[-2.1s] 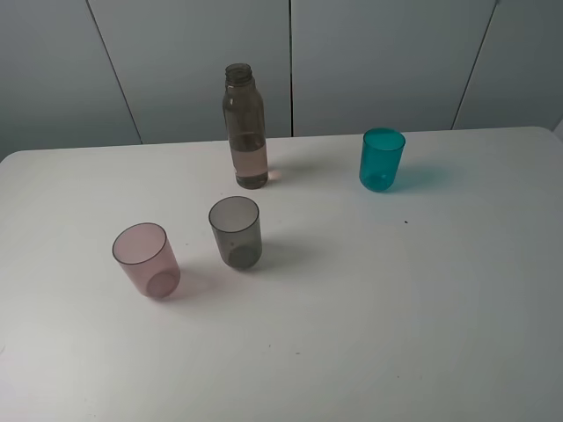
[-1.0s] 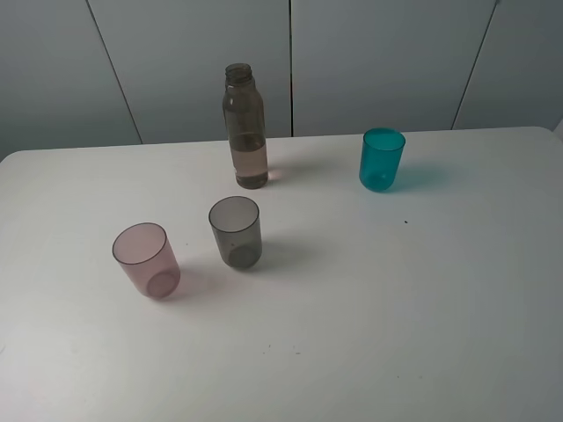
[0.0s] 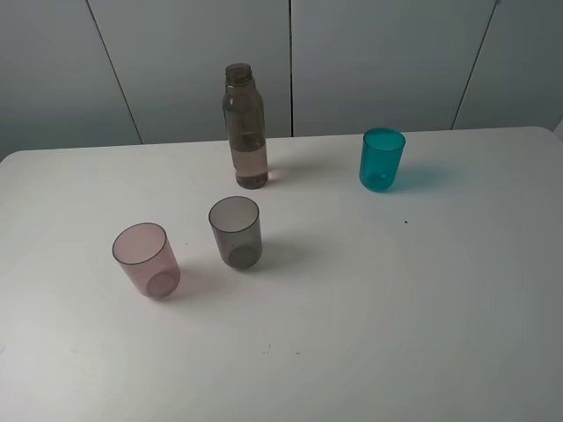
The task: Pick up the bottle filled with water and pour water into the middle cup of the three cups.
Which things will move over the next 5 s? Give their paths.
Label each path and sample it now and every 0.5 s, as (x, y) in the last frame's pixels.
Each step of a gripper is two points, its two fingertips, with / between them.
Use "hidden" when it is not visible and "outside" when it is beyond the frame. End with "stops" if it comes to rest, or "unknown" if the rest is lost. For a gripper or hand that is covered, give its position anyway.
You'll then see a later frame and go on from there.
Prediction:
black robot gripper: outside outside outside (337, 82)/(336, 69) (285, 127)/(283, 109) (251, 155)/(253, 134) (233, 160)/(239, 138) (221, 155)/(230, 134) (215, 154)/(225, 133) stops

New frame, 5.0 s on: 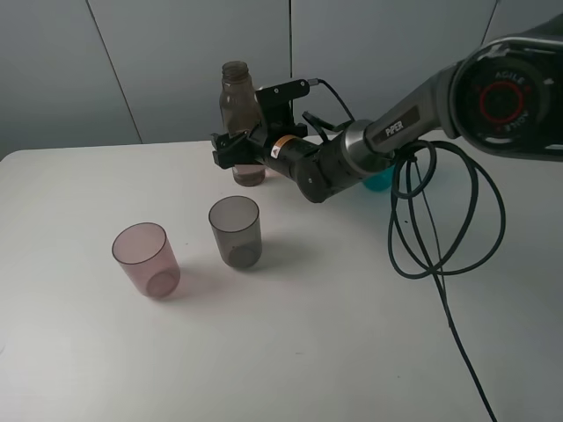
brown translucent bottle: (242, 125) (242, 125) (242, 125) (242, 125) (239, 120) (243, 105) (269, 97) (275, 110) (276, 123) (278, 131) (280, 131)
black robot gripper: (215, 153)/(224, 132) (209, 151)/(217, 131) (209, 154)/(218, 134) (210, 155)/(218, 134) (211, 152)/(216, 129) (219, 147)/(220, 118) (257, 142)/(248, 116) (277, 143)/(264, 99) (284, 145)/(266, 93) (286, 148)/(262, 101) (287, 147)/(262, 103)

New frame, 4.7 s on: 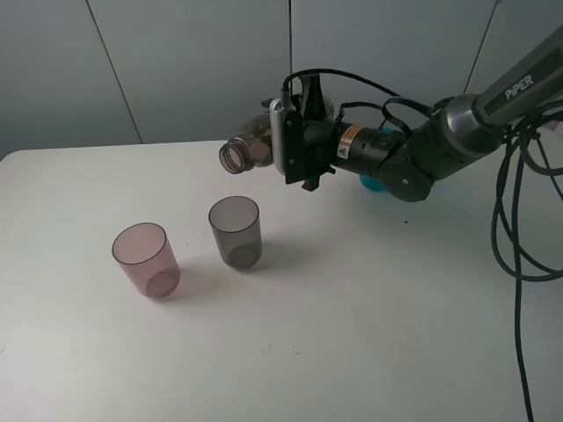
brown translucent bottle: (280, 132) (280, 131) (280, 130) (280, 129) (280, 127) (279, 124) (275, 118) (270, 113) (270, 106) (271, 94) (273, 90)
black robot gripper: (287, 148)/(263, 103) (287, 147)/(262, 103) (287, 146)/(261, 104) (286, 145)/(259, 103) (286, 142)/(257, 102) (286, 137)/(253, 99) (283, 130)/(248, 94) (280, 120)/(241, 87) (270, 130)/(239, 104) (261, 143)/(239, 120) (258, 138)/(243, 109)

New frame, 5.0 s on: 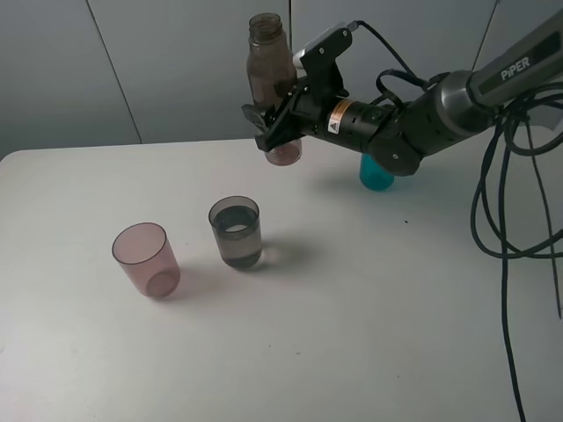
brown translucent bottle: (274, 90) (279, 121) (280, 137) stops
black robot gripper: (258, 137)/(244, 108) (260, 159)/(249, 134) (262, 173)/(251, 149) (262, 177)/(245, 154) (287, 176)/(267, 152) (373, 81)/(354, 61) (538, 95)/(533, 76) outside outside outside outside

